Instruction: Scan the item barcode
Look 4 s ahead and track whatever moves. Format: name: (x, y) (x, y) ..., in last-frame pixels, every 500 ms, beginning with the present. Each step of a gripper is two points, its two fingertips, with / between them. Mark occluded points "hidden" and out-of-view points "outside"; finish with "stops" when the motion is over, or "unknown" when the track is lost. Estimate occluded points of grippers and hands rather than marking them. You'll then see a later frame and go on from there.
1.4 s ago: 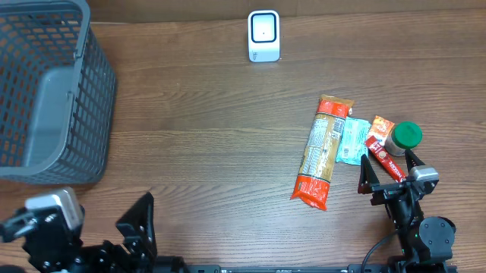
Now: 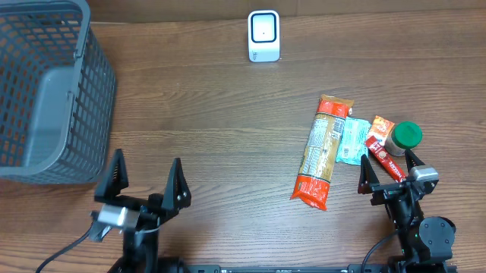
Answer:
robot's left gripper: (123, 149)/(172, 157) (140, 149)/(181, 150) (153, 159)/(191, 158) stops

